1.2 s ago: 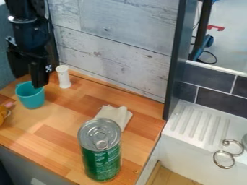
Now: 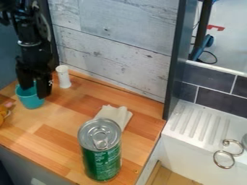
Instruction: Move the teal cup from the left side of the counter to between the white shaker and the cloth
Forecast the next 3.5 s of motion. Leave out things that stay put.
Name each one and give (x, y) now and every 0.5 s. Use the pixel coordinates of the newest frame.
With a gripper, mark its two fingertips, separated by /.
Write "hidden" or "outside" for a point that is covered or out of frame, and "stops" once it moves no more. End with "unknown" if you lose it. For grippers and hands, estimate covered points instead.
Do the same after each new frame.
teal cup: (30, 95) (30, 95) (28, 95) (36, 85) (61, 79) (77, 90) (79, 96) (79, 97)
black robot gripper: (26, 89)/(43, 98) (26, 96)/(42, 105) (29, 102)/(38, 108) (44, 94)/(47, 97) (68, 89)/(71, 91) (83, 99)/(86, 102) (85, 105)/(88, 107) (81, 103)/(91, 110)

